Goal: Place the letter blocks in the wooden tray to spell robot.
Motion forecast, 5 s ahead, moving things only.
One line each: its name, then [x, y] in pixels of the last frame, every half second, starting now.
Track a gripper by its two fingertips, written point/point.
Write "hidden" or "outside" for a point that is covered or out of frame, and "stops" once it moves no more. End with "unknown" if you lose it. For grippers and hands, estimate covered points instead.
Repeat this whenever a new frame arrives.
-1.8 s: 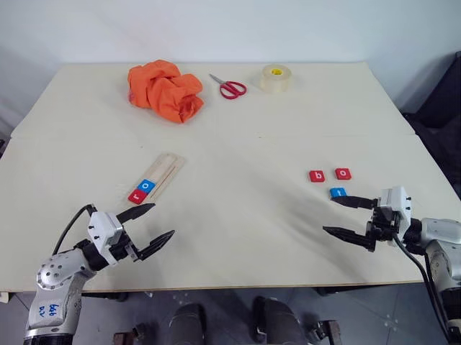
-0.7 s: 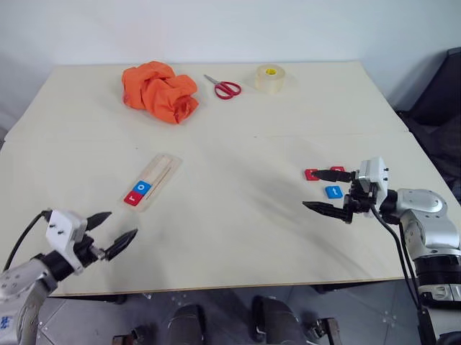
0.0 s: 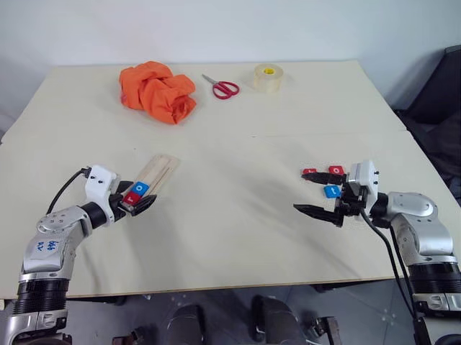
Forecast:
wooden tray: [150, 183] [149, 183] [151, 183] [169, 185] [221, 195] [260, 210] [266, 218] stops
red letter r block: [131, 199] [131, 199] [133, 199] [147, 199] [193, 200] [230, 208] [236, 214] stops
blue letter o block: [140, 188] [139, 188] [142, 188] [158, 190] [207, 195] [245, 207] [251, 214] stops
red letter b block: [310, 174] [309, 174] [311, 174] [314, 175] [317, 176] [320, 177] [320, 176] [320, 177] [321, 177] [318, 176] [317, 175]
red letter o block: [336, 171] [335, 170] [337, 171] [340, 172] [343, 173] [346, 174] [346, 174] [346, 175] [347, 175] [344, 174] hidden
blue letter t block: [332, 191] [331, 191] [333, 192] [336, 193] [339, 194] [341, 194] [341, 194] [342, 195] [342, 196] [339, 194] hidden
left gripper: [134, 182]/[157, 195] [133, 185]/[156, 198] [129, 190]/[153, 201] [143, 191]/[163, 206] [194, 190]/[203, 213] [234, 196]/[236, 224] [238, 198]/[240, 228] [214, 192]/[216, 227] [197, 194]/[198, 232] [196, 197]/[196, 234] [199, 198]/[200, 235]
right gripper: [301, 175]/[292, 205] [302, 177]/[293, 206] [304, 178]/[295, 207] [310, 177]/[300, 206] [326, 183]/[315, 213] [344, 192]/[329, 222] [352, 187]/[333, 216] [355, 186]/[332, 207] [359, 189]/[333, 206] [358, 181]/[331, 195] [336, 172]/[309, 184]

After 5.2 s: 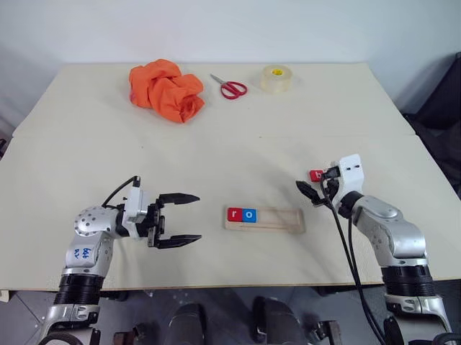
red letter b block: [317, 175] [315, 175] [314, 175] [316, 179] [322, 211] [322, 211] [323, 213] [323, 212] [295, 212] [260, 213] [259, 213]
left gripper: [200, 198]/[202, 236] [200, 198]/[203, 235] [200, 196]/[204, 234] [199, 202]/[200, 240] [195, 194]/[196, 231] [195, 198]/[196, 235] [190, 206]/[194, 243] [189, 206]/[195, 244] stops
right gripper: [323, 171]/[295, 181] [321, 170]/[294, 178] [321, 170]/[302, 175] [324, 176]/[307, 180] [331, 207]/[314, 211] [339, 190]/[309, 206] [320, 197]/[313, 225] [317, 204]/[314, 219] [290, 204]/[287, 220] [256, 204]/[252, 220] [255, 204]/[252, 220]

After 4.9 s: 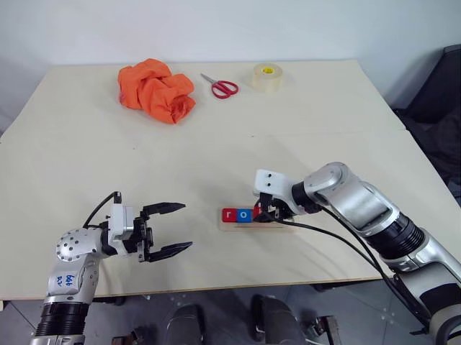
red letter o block: hidden hidden [336, 170] [338, 171] [340, 172] [342, 173] [341, 173] [339, 172] [334, 177] [326, 205] [325, 214]
left gripper: [186, 206]/[193, 242] [186, 204]/[194, 241] [187, 201]/[194, 237] [187, 197]/[193, 233] [187, 193]/[193, 228] [187, 192]/[192, 226] [189, 196]/[194, 232] [188, 199]/[194, 235] [188, 198]/[193, 235] [193, 197]/[196, 233] [194, 200]/[199, 236]
right gripper: [256, 204]/[253, 220] [253, 205]/[249, 221] [251, 202]/[247, 229] [309, 197]/[295, 219] [368, 192]/[343, 208] [390, 190]/[362, 202] [363, 175]/[335, 185] [348, 167]/[327, 173] [342, 173]/[325, 177] [335, 201]/[317, 204] [335, 200]/[311, 218]

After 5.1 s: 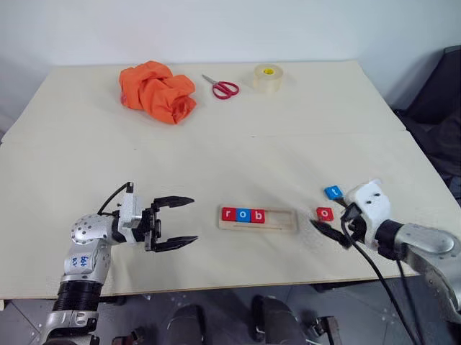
red letter o block: [325, 214] [327, 215] [309, 207] [290, 198] [277, 210] [272, 216] stops
blue letter t block: [333, 193] [336, 193] hidden hidden hidden hidden hidden [342, 196] [339, 194] stops
left gripper: [194, 201]/[199, 237] [190, 211]/[196, 248] [188, 207]/[195, 244] [187, 203]/[194, 239] [186, 206]/[194, 243] [186, 206]/[194, 243] [186, 203]/[194, 239] [185, 202]/[193, 238] [186, 199]/[192, 234] stops
right gripper: [335, 198]/[310, 220] [323, 197]/[318, 226] [303, 194]/[300, 216] [282, 190]/[281, 206] [270, 202]/[269, 217] [264, 205]/[263, 224] [264, 200]/[261, 228] [313, 194]/[300, 220] [366, 206]/[344, 227] [370, 195]/[346, 209] [356, 193]/[335, 200]

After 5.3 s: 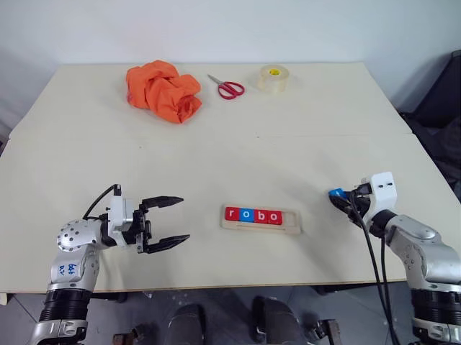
blue letter t block: [338, 194] [340, 198] [336, 209] [333, 217] [328, 212] [323, 207] [310, 203] [301, 209] [291, 214] [289, 217] [289, 218]
right gripper: [347, 191]/[328, 195] [348, 189]/[329, 198] [341, 192]/[323, 209] [333, 197]/[318, 221] [325, 198]/[315, 217] [318, 199]/[312, 213] [304, 197]/[299, 209] [294, 202]/[290, 214] [284, 207]/[281, 220] [287, 204]/[278, 229] [286, 201]/[282, 213]

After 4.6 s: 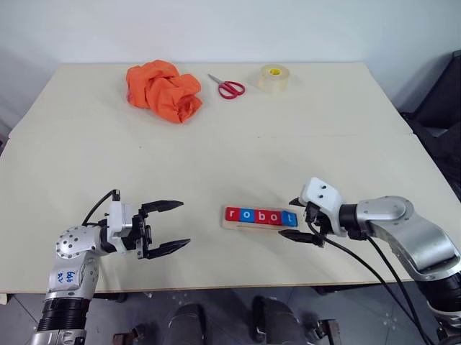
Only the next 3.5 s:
left gripper: [184, 203]/[191, 239] [185, 203]/[193, 239] [185, 205]/[192, 241] [185, 205]/[192, 241] [187, 205]/[194, 241] [186, 206]/[194, 241] [180, 199]/[190, 233] [166, 196]/[176, 231]
right gripper: [289, 203]/[278, 232] [286, 200]/[283, 208] [282, 206]/[282, 208] [289, 218]/[288, 221] [294, 229]/[293, 232] [295, 224]/[294, 227] [310, 217]/[310, 226] [338, 198]/[338, 226]

